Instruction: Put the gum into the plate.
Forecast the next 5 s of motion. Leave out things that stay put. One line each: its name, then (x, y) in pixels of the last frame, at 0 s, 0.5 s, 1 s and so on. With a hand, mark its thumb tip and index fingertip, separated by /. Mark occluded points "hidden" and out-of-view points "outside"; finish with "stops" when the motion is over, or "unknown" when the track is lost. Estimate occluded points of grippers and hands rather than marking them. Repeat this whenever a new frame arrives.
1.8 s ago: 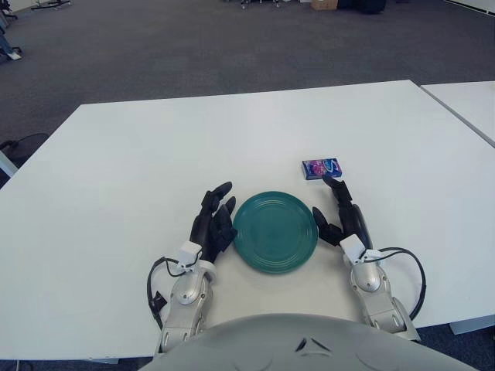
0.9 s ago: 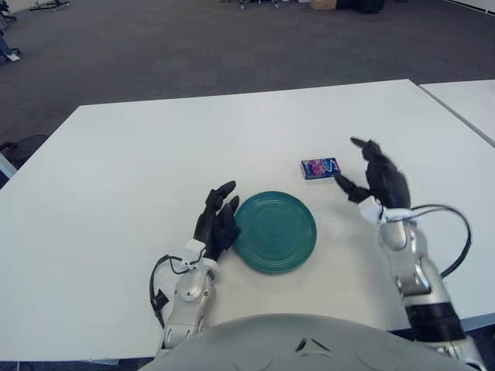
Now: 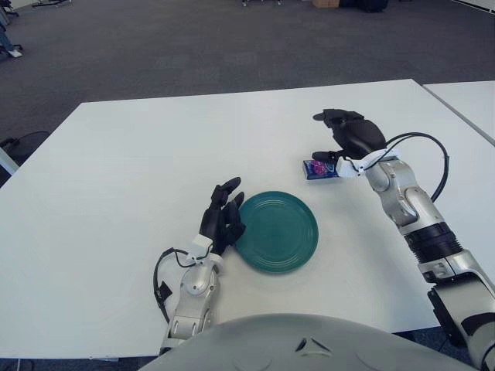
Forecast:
blue and pink gum pack: (322, 169) (322, 169) (322, 169) (322, 169) (324, 167) (325, 163) (325, 160) (325, 161) (327, 161) (329, 160) (330, 146)
right robot hand: (313, 155)/(314, 117) (309, 162)/(307, 127) (307, 174)/(306, 139) (308, 181)/(308, 148) (308, 181)/(309, 152) (307, 176)/(311, 150) (307, 174)/(312, 151) (308, 176)/(311, 152) (311, 177)/(311, 153) (315, 177)/(312, 152) (316, 162)/(314, 137)

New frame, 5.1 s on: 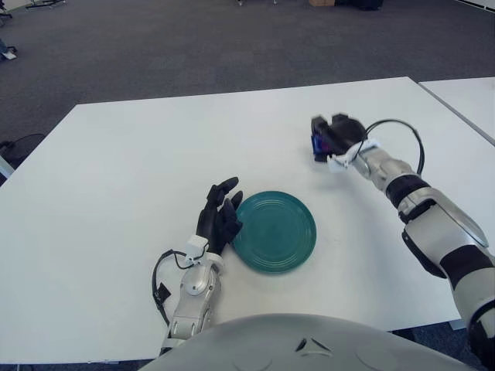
blue and pink gum pack: (330, 142) (316, 112) (294, 128) (274, 173) (273, 199) (275, 217) (274, 225) (272, 232) (268, 238) stops
left robot hand: (227, 199)/(237, 179) (227, 199)/(237, 179) (227, 199)/(236, 179) (222, 199)/(231, 178) (220, 199)/(229, 177) (220, 199)/(228, 177) (218, 198)/(225, 177) (215, 197)/(222, 177) (208, 195)/(219, 176) stops
right robot hand: (316, 158)/(314, 134) (299, 129)/(300, 99) (280, 149)/(276, 116) (269, 198)/(252, 164) (273, 224)/(251, 191) (279, 240)/(251, 209) (281, 248)/(250, 217) (281, 254)/(248, 221) (276, 257)/(246, 220) (277, 259)/(244, 220) (281, 257)/(242, 217)

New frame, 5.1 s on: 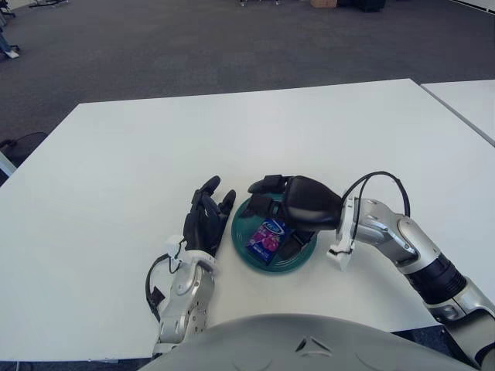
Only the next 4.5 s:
left robot hand: (206, 195)/(219, 178) (218, 203)/(225, 183) (221, 207)/(226, 185) (222, 209)/(227, 187) (217, 212)/(224, 190) (214, 214)/(221, 191) (213, 214)/(220, 192) (214, 213)/(220, 191) (212, 210)/(217, 188) (210, 209)/(213, 186)
right robot hand: (282, 257)/(241, 216) (279, 201)/(264, 164) (305, 172)/(298, 147) (328, 168)/(322, 152) (337, 184)/(330, 168) (338, 189)/(332, 170) (331, 192)/(326, 171) (326, 193)/(322, 171) (320, 193)/(317, 170) (320, 192)/(317, 170)

